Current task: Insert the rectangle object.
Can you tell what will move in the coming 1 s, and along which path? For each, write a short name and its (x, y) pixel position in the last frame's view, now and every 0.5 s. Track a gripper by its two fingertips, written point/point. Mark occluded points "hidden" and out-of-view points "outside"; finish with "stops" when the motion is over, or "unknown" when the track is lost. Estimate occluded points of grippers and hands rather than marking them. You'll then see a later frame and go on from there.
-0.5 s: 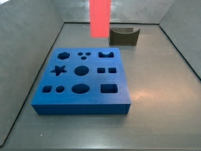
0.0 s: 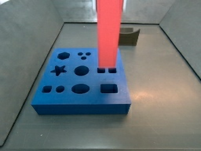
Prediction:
red rectangular block: (109, 29) (116, 57) (114, 66)
robot gripper: (95, 13)/(123, 13) (104, 46)/(132, 46) (103, 54)/(129, 55)

